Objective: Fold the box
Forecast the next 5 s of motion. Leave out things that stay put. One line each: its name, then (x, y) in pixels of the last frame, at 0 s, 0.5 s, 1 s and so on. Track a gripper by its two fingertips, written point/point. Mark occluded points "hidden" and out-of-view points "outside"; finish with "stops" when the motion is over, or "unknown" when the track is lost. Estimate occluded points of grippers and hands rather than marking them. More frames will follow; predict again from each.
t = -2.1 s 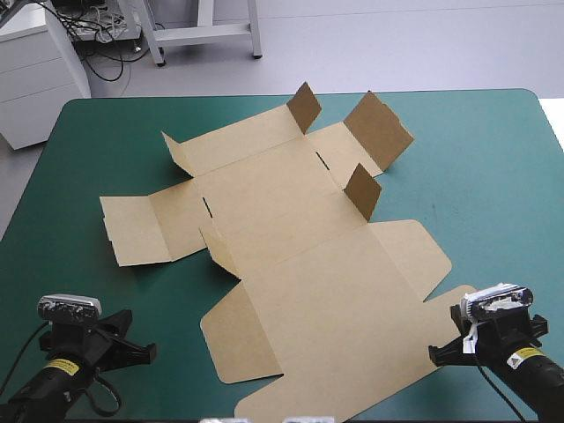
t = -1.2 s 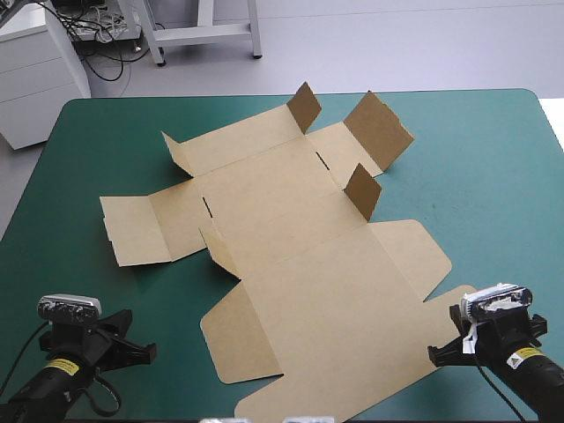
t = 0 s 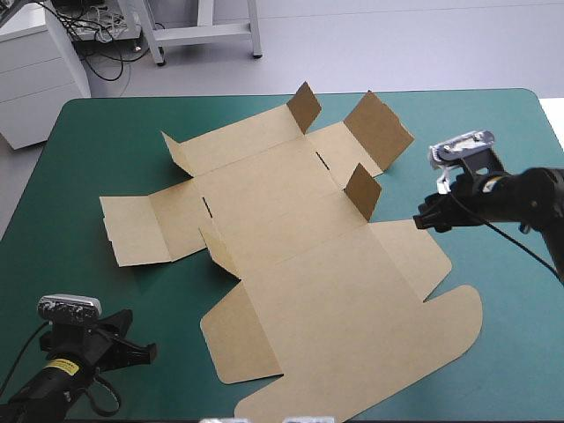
brown cardboard box: (301, 254) (301, 254) (313, 259) (324, 264) (335, 269) (327, 258) (322, 264) (324, 268) stops
left gripper: (113, 323)/(130, 315) (113, 323)/(130, 315) (113, 323)/(130, 315) (113, 323)/(130, 315) (113, 323)/(130, 315) (113, 323)/(130, 315) (113, 322)/(130, 315) (112, 320)/(130, 313) (110, 301)/(127, 294) (108, 280)/(125, 274) (116, 254)/(130, 257)
right gripper: (423, 219)/(426, 204) (377, 168)/(382, 149) (372, 176)/(377, 162) (367, 185)/(372, 176) (363, 193)/(366, 189) (343, 175)/(344, 169) (340, 179)/(342, 173) (339, 189)/(341, 183) (332, 173)/(337, 167) (325, 155)/(333, 148) (370, 156)/(375, 145)

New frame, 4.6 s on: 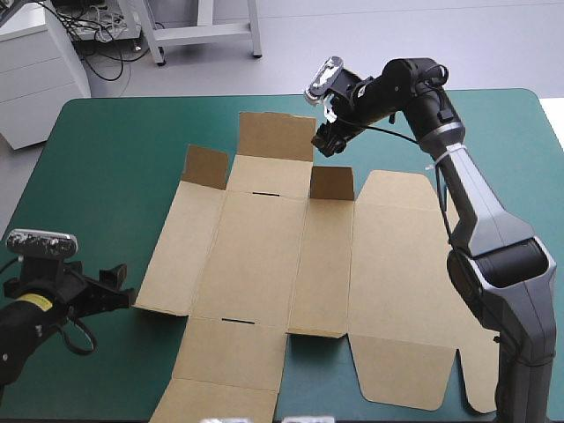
brown cardboard box: (324, 270) (324, 270) (324, 270) (324, 270) (324, 270) (325, 269) (326, 269) (322, 265) (312, 258) (299, 253) (291, 254)
left gripper: (107, 274)/(124, 269) (119, 247)/(133, 253) (130, 232)/(141, 245) (131, 243)/(142, 249) (145, 258)/(161, 251) (166, 268)/(187, 255) (181, 271)/(196, 264) (181, 263)/(187, 260) (173, 236)/(179, 234) (185, 186)/(190, 187) (215, 145)/(219, 151)
right gripper: (323, 150)/(331, 143) (387, 158)/(391, 146) (460, 186)/(461, 171) (505, 213)/(505, 199) (507, 217)/(507, 205) (504, 218)/(504, 206) (506, 218)/(506, 205) (507, 218)/(507, 205) (509, 217)/(509, 205) (509, 217)/(509, 204) (500, 214)/(500, 202)

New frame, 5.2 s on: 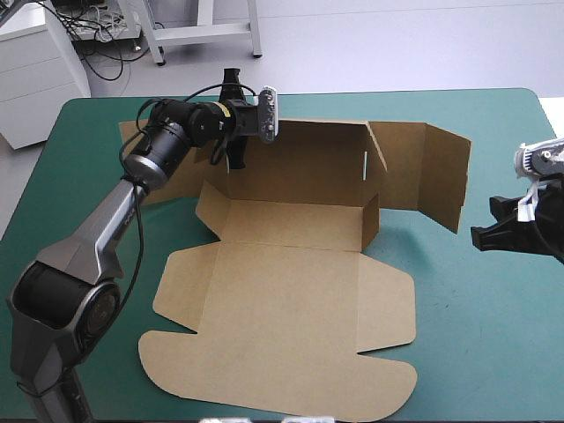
brown cardboard box: (292, 258) (296, 251) (296, 256) (296, 256) (300, 258) (304, 259) (307, 261) (303, 261) stops
left gripper: (236, 137)/(238, 145) (246, 137)/(248, 145) (249, 150)/(250, 158) (252, 150)/(253, 159) (257, 150)/(258, 159) (261, 150)/(262, 159) stops
right gripper: (492, 211)/(492, 199) (488, 211)/(489, 200) (467, 208)/(469, 197) (439, 174)/(443, 165) (433, 163)/(437, 156) (427, 153)/(432, 147) (421, 143)/(426, 140) (412, 153)/(416, 149) (404, 169)/(407, 164) (398, 189)/(400, 184) (391, 205)/(393, 200)

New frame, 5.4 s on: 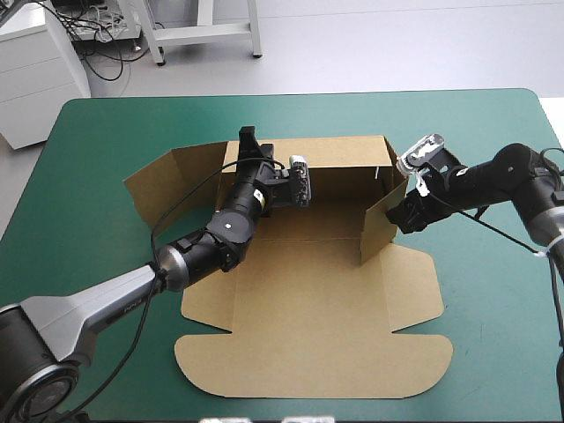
brown cardboard box: (299, 261) (301, 258) (303, 256) (305, 251) (309, 245) (312, 252) (320, 259) (330, 266) (332, 264) (338, 269) (343, 269)
left gripper: (264, 149)/(265, 158) (267, 146)/(268, 155) (270, 143)/(270, 151) (272, 139)/(273, 148) (275, 136)/(276, 145) (284, 134)/(285, 153) (309, 135)/(310, 176) (331, 150)/(337, 192) (332, 147)/(347, 180) (221, 97)/(249, 117) (139, 124)/(157, 136)
right gripper: (387, 216)/(388, 211) (379, 207)/(380, 202) (371, 198)/(372, 193) (366, 187)/(367, 182) (373, 172)/(375, 168) (381, 166)/(387, 163) (383, 160)/(390, 158) (381, 163)/(387, 160) (383, 161)/(389, 159) (389, 165)/(395, 163) (394, 165)/(400, 162)

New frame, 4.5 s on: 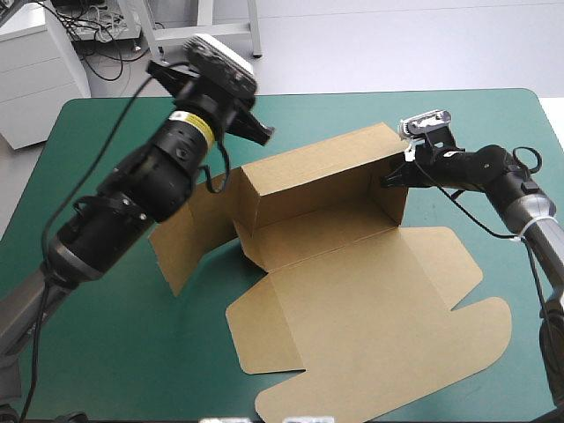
brown cardboard box: (338, 270) (343, 269) (348, 272) (352, 274) (359, 279) (359, 269) (358, 261) stops
left gripper: (216, 95)/(244, 115) (136, 125)/(153, 137) (87, 159)/(97, 166) (87, 170)/(96, 178) (89, 174)/(97, 182) (90, 176)/(99, 183) stops
right gripper: (389, 166)/(396, 163) (394, 165)/(400, 162) (398, 168)/(404, 165) (406, 167)/(412, 164) (414, 169)/(421, 167) (402, 164)/(412, 164) (398, 154)/(410, 154) (401, 150)/(413, 149) (393, 161)/(404, 158) (393, 167)/(402, 165) (398, 171)/(406, 169)

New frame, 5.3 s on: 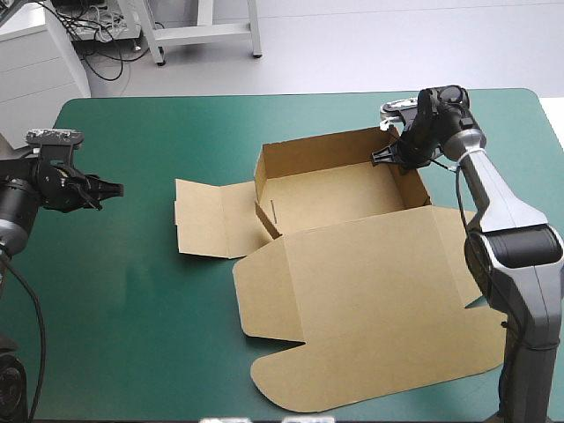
brown cardboard box: (355, 263) (362, 235) (365, 208) (354, 192) (353, 192) (360, 198) (368, 202) (369, 207) (362, 213) (354, 218) (345, 223)
left gripper: (92, 179)/(100, 186) (96, 176)/(104, 183) (111, 173)/(117, 179) (167, 170)/(171, 174) (216, 158)/(218, 163) (247, 140)/(249, 145) (271, 114)/(273, 120) (286, 102)/(287, 109) (292, 108)/(292, 116) (282, 124)/(282, 132) (275, 133)/(273, 143)
right gripper: (401, 174)/(408, 171) (424, 149)/(431, 147) (443, 126)/(450, 124) (443, 112)/(451, 110) (442, 112)/(450, 110) (435, 123)/(443, 121) (434, 125)/(442, 123) (429, 128)/(437, 126) (421, 133)/(429, 131) (413, 135)/(421, 133) (404, 137)/(412, 136)

